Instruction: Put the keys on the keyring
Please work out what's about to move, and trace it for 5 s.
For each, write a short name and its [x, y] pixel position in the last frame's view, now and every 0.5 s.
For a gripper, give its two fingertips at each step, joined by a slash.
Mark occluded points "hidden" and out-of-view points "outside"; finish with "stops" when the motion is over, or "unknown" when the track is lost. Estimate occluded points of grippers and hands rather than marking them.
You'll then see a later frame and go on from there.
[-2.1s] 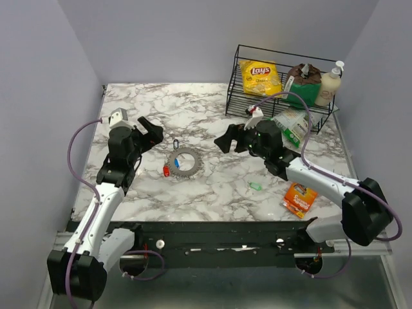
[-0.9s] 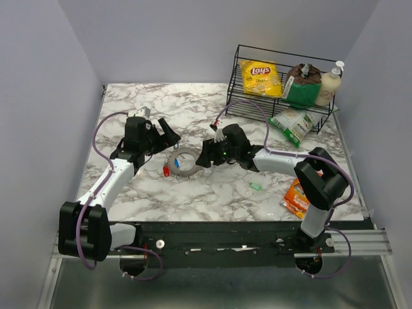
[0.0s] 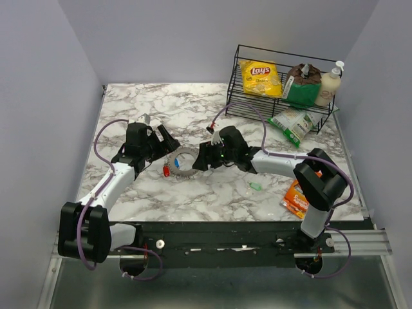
robot's left gripper: [164, 151]/[179, 144] [163, 150]/[176, 143] [170, 145]/[183, 141] [180, 142]/[194, 140] [176, 144]/[189, 141] [172, 147]/[185, 143] [164, 158]/[176, 153] stops
robot's right gripper: [193, 167]/[203, 163] [195, 163]/[205, 160] [202, 155]/[213, 153] [206, 156]/[217, 154] [202, 155]/[212, 153] [199, 156]/[208, 154] [186, 169]/[195, 165] [184, 174]/[194, 168] [181, 173]/[189, 167] [182, 177]/[188, 172] [181, 177]/[186, 173]

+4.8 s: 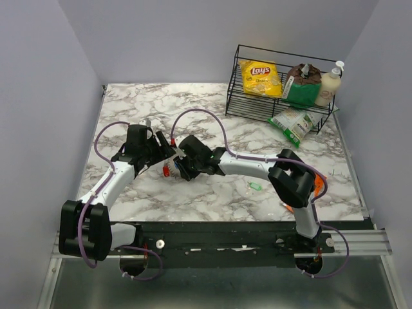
large metal keyring disc with tags: [185, 162] [185, 162] [185, 162] [185, 163] [185, 165] [188, 165] [194, 170] [201, 174] [206, 174] [212, 172] [216, 173]
robot's left gripper: [162, 157]/[174, 151] [162, 157]/[174, 151] [162, 157]/[174, 151] [161, 155]/[173, 150] [158, 153]/[171, 147] [158, 146]/[171, 142] [166, 143]/[176, 142] [178, 142]/[187, 144] [193, 143]/[199, 148] [200, 143]/[203, 151] [206, 148]/[207, 156]
robot's right gripper: [182, 177]/[186, 173] [183, 179]/[187, 175] [185, 177]/[187, 175] [187, 175]/[187, 175] [189, 174]/[189, 174] [191, 167]/[191, 167] [196, 160]/[196, 160] [199, 160]/[199, 160] [208, 155]/[208, 155] [214, 156]/[214, 156] [216, 156]/[216, 156]

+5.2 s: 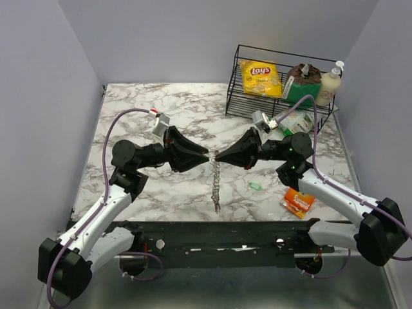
large metal keyring disc with tags: [216, 176] [213, 168] [218, 171] [218, 167] [213, 166] [205, 166] [197, 165] [202, 179] [201, 184] [206, 190] [209, 187]
robot's left gripper: [208, 150]/[209, 156] [215, 156]/[216, 160] [218, 158]/[218, 159] [219, 159]/[219, 159] [213, 157]/[213, 157] [208, 157]/[208, 157] [200, 162]/[200, 162] [202, 179]/[202, 179] [202, 184]/[202, 184] [207, 184]/[207, 184] [208, 180]/[208, 180]
robot's right gripper: [216, 156]/[216, 156] [216, 156]/[216, 156] [217, 157]/[217, 157] [218, 156]/[218, 155] [221, 163]/[220, 140] [221, 162]/[222, 139] [219, 161]/[221, 140] [218, 161]/[221, 140] [218, 161]/[221, 140] [219, 153]/[228, 139] [233, 162]/[245, 159]

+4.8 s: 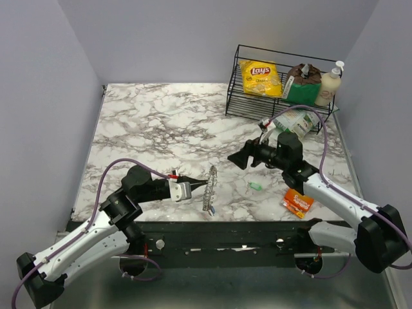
robot's right gripper: [229, 156]/[240, 150] [240, 170]/[253, 168] [248, 175]/[258, 174] [246, 181]/[256, 180] [249, 180]/[257, 180] [248, 179]/[254, 179] [248, 179]/[251, 179] stops

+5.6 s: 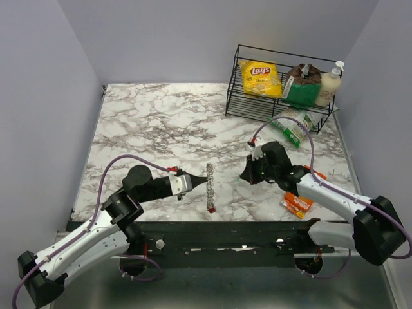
large metal keyring disc with tags: [210, 186] [206, 187] [204, 188] [203, 188] [199, 188] stops
key with green tag: [239, 179] [232, 183] [228, 186] [225, 188] [215, 188] [207, 187] stops
robot's left gripper: [208, 179]/[208, 179] [205, 180]/[205, 180] [202, 181]/[202, 181] stops
robot's right gripper: [241, 176]/[241, 176] [232, 178]/[232, 178] [230, 182]/[230, 182] [228, 182]/[228, 182] [216, 183]/[216, 183] [206, 182]/[206, 182] stops

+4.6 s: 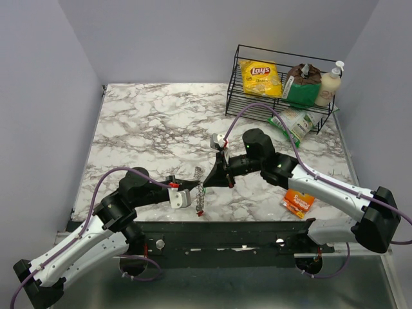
key with green tag: [203, 190] [205, 188] [206, 187] [206, 186] [209, 183] [210, 182] [210, 182] [209, 183] [210, 186] stops
robot's left gripper: [200, 183]/[200, 183] [201, 184]/[201, 184] [201, 184]/[201, 184] [203, 184]/[203, 184] [206, 183]/[206, 183] [208, 181]/[208, 181] [208, 181]/[208, 181] [208, 183]/[208, 183] [209, 186]/[209, 186] [209, 189]/[209, 189] [209, 191]/[209, 191]
robot's right gripper: [203, 183]/[203, 183] [204, 181]/[204, 181] [204, 180]/[204, 180] [206, 179]/[206, 179] [209, 176]/[209, 176] [209, 175]/[209, 175] [209, 175]/[209, 175] [210, 176]/[210, 176] [210, 179]/[210, 179] stops

